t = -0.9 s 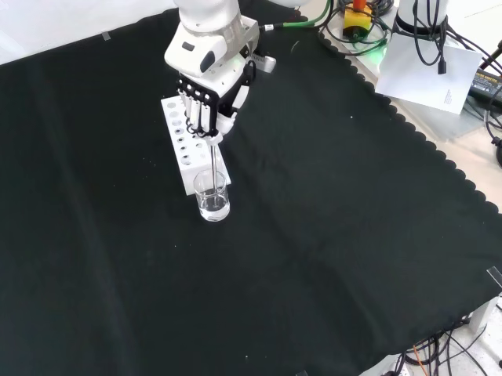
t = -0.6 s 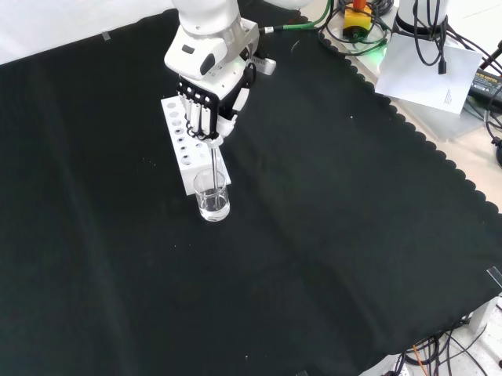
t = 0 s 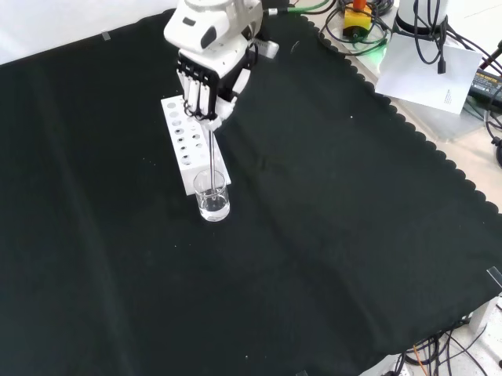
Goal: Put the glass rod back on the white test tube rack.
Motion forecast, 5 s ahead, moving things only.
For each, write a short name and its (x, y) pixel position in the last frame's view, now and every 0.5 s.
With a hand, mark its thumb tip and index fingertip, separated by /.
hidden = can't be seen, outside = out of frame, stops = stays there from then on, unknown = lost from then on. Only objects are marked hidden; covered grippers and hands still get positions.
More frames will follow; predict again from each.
glass rod: (212, 160) (206, 128) (189, 97) (174, 73) (170, 63) (173, 67) (172, 74) (169, 81) (170, 95) (172, 97) (174, 98)
white five-fingered robot hand: (217, 121)/(209, 127) (213, 84)/(205, 89) (195, 52)/(186, 57) (179, 28)/(169, 34) (173, 18)/(164, 25) (176, 23)/(166, 29) (175, 31)/(165, 37) (170, 39)/(161, 45) (169, 54)/(160, 61) (171, 60)/(162, 66) (174, 63)/(165, 70)

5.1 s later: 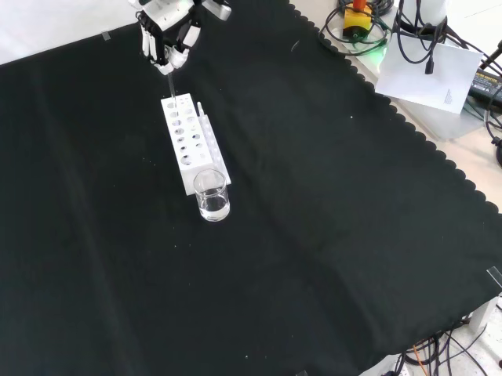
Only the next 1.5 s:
white five-fingered robot hand: (175, 63)/(166, 70) (180, 69)/(168, 78) (184, 66)/(155, 78) (182, 53)/(151, 64)

